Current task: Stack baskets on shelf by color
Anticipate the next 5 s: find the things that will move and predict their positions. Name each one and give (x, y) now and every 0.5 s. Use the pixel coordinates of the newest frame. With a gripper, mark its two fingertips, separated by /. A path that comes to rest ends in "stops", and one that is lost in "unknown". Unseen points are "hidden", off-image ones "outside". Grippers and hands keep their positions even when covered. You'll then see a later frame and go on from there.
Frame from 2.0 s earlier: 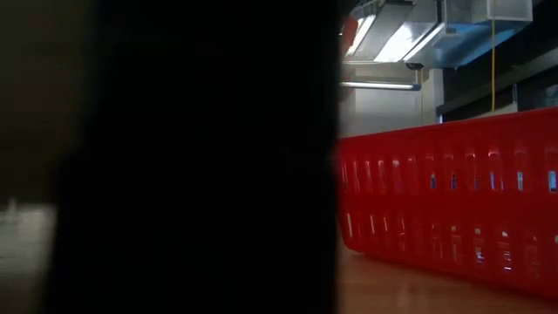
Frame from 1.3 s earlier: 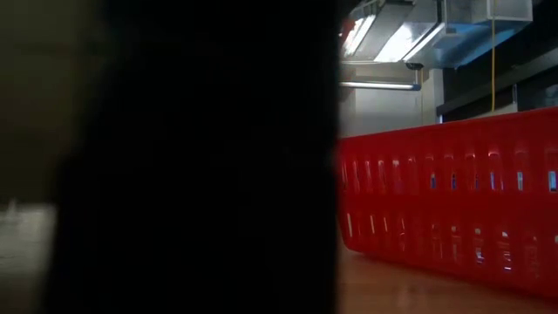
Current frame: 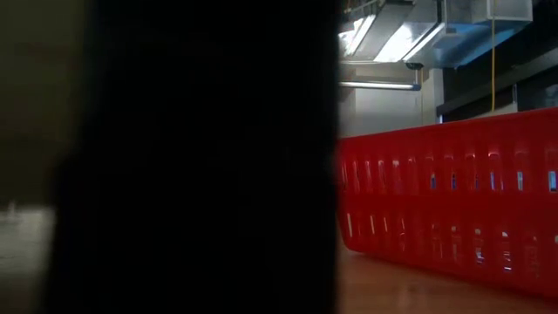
wooden shelf with black posts: (170, 140) (170, 140) (170, 140) (170, 140) (174, 140) (194, 140) (204, 140) (214, 140) stops

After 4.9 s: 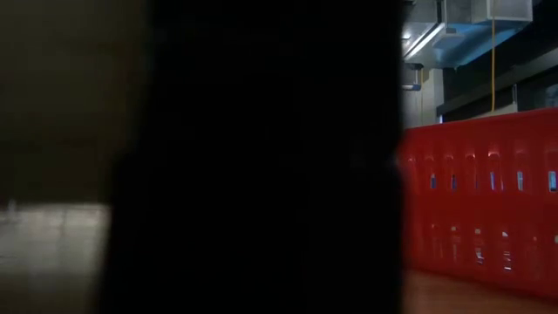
red plastic basket: (462, 199) (462, 199) (462, 199) (462, 199) (462, 199) (462, 199) (462, 199) (462, 199) (462, 199) (469, 158) (471, 190)
right gripper: outside outside outside outside outside (421, 66)/(408, 63) (456, 118)/(446, 112) (471, 144)/(484, 142) (472, 147)/(483, 145) (485, 108)/(492, 108) (481, 149)/(489, 147)

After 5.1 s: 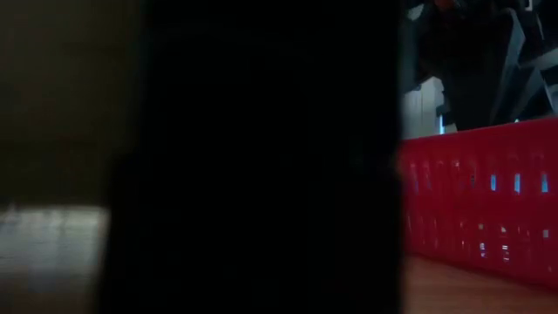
red plastic basket: (471, 201) (471, 201) (471, 201) (437, 155) (402, 110) (375, 74) hidden hidden hidden hidden hidden
right gripper: (480, 161)/(488, 160) (498, 174)/(506, 172) (516, 188)/(523, 184) outside outside outside outside outside outside outside outside

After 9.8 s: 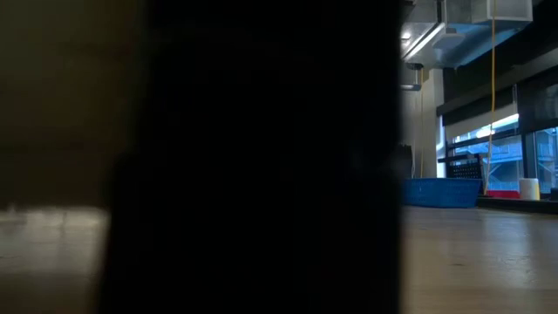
blue plastic basket: (438, 193) (438, 193) (438, 193) (438, 193) (437, 193) (419, 179) hidden hidden hidden hidden hidden
right gripper: outside outside (388, 84)/(406, 85) (402, 145)/(419, 146) (408, 182)/(420, 182) (401, 176)/(406, 176) outside outside outside outside outside

